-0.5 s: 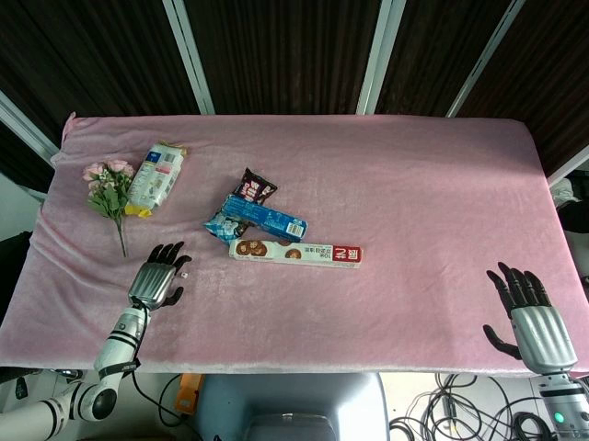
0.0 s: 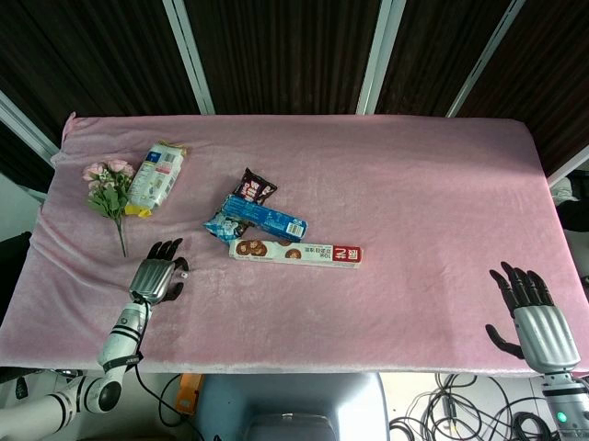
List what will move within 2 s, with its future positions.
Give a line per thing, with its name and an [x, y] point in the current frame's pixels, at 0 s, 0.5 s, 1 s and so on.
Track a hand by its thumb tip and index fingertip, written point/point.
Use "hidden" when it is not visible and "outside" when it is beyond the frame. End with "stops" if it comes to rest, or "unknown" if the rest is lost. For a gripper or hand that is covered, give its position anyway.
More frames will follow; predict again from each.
small white die: [184, 275] [185, 277] [190, 273] [210, 274] [227, 263]
left robot hand: [181, 284]/[187, 269] [186, 280]/[187, 273] [187, 277]/[189, 265] [177, 290]/[185, 257] [116, 322]/[117, 276]

